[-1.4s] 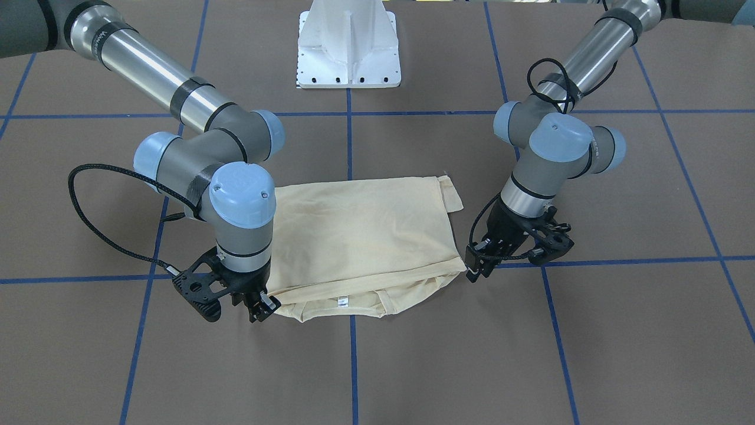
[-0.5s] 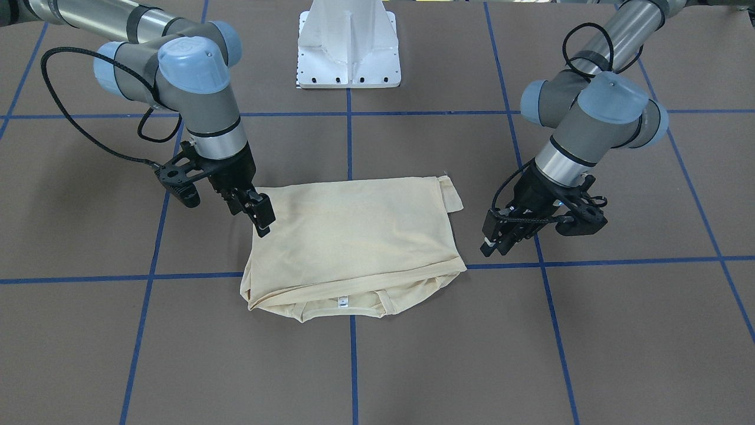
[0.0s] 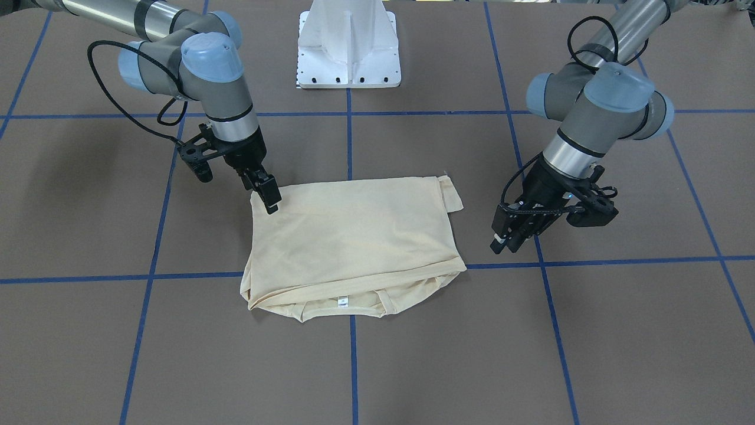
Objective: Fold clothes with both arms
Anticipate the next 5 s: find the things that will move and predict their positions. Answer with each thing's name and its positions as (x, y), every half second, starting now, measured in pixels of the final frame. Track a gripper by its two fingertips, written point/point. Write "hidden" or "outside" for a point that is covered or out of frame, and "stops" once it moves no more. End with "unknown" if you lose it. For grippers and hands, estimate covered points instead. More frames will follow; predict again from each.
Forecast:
cream T-shirt: (353, 246) (352, 245) (352, 245) (352, 244) (320, 197) (307, 166) (296, 136) stops
robot's left gripper: (509, 250)/(494, 251) (513, 253)/(498, 254) (513, 254)/(498, 255) (512, 253)/(497, 254) (493, 229)/(479, 228) (471, 195)/(457, 193) (447, 163)/(432, 163) (410, 145)/(396, 148) (400, 136)/(385, 140) stops
robot's right gripper: (272, 212)/(251, 190) (262, 207)/(243, 185) (265, 203)/(251, 187) (258, 186)/(258, 186) (261, 114)/(260, 113) (265, 43)/(264, 43) (270, 58)/(249, 43) (254, 125)/(227, 102) (238, 162)/(208, 139) (236, 170)/(206, 146) (234, 172)/(204, 148)

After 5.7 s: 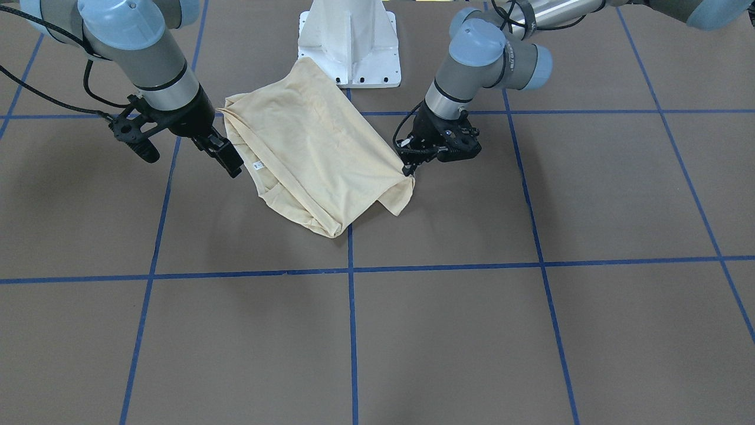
cream T-shirt: (315, 151) (337, 183) (358, 215) (362, 221) (362, 221) (362, 221) (362, 221) (362, 221) (360, 213) (357, 205) (355, 198)
robot's left gripper: (405, 173)/(404, 173) (426, 273)/(425, 273) (442, 285)/(423, 287) (464, 226)/(445, 226) (468, 220)/(449, 220) (469, 221)/(450, 220) (469, 221)/(449, 221) (469, 222)/(450, 222) (467, 216)/(448, 215) (454, 171)/(439, 174) (420, 141)/(408, 144)
robot's right gripper: (236, 174)/(206, 149) (254, 169)/(223, 146) (295, 157)/(263, 139) (320, 146)/(296, 126) (323, 141)/(306, 120) (323, 146)/(308, 125) (322, 149)/(311, 132) (318, 139)/(317, 138) (317, 132)/(317, 132) (316, 119)/(316, 119) (311, 112)/(311, 111)

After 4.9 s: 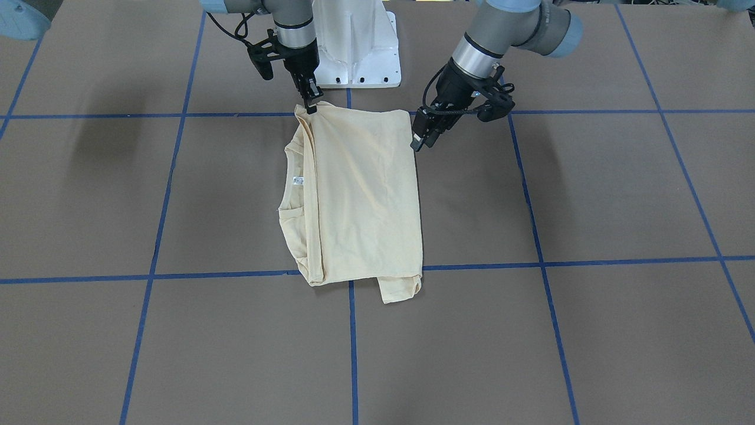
cream T-shirt: (355, 198) (355, 198) (355, 197) (355, 197) (355, 197) (354, 195) (352, 192) (351, 187) (351, 185) (355, 210) (359, 227)
robot's left gripper: (425, 146)/(413, 149) (418, 126)/(406, 130) (416, 116)/(405, 121) (407, 110)/(396, 114) (404, 110)/(394, 114) (405, 114)/(397, 118) (400, 115)/(399, 115) (391, 93)/(391, 93) (406, 102)/(406, 102) (418, 177)/(417, 177) (425, 229)/(425, 229)
robot's right gripper: (311, 112)/(311, 112) (311, 111)/(311, 110) (309, 112)/(309, 111) (308, 113)/(307, 112) (307, 113)/(307, 112) (303, 111)/(303, 110) (303, 109)/(302, 108) (300, 106)/(300, 105) (291, 107)/(291, 106) (298, 186)/(297, 185) (310, 250)/(309, 249)

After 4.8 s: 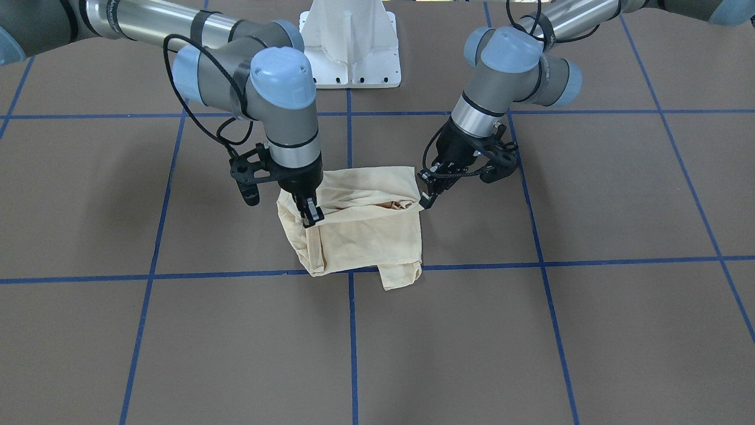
cream T-shirt: (357, 223) (361, 232) (364, 241) stops
robot's left gripper: (424, 208)/(423, 208) (428, 253)/(428, 253) (436, 277)/(436, 277) (462, 293)/(450, 300) (501, 285)/(484, 288) (609, 246)/(589, 241) (727, 214)/(703, 206) outside outside outside outside
robot's right gripper: (309, 226)/(308, 224) (308, 263)/(308, 262) (307, 274)/(306, 272) (288, 315)/(270, 282) (226, 327)/(197, 292) (92, 309)/(50, 291) outside outside outside outside outside

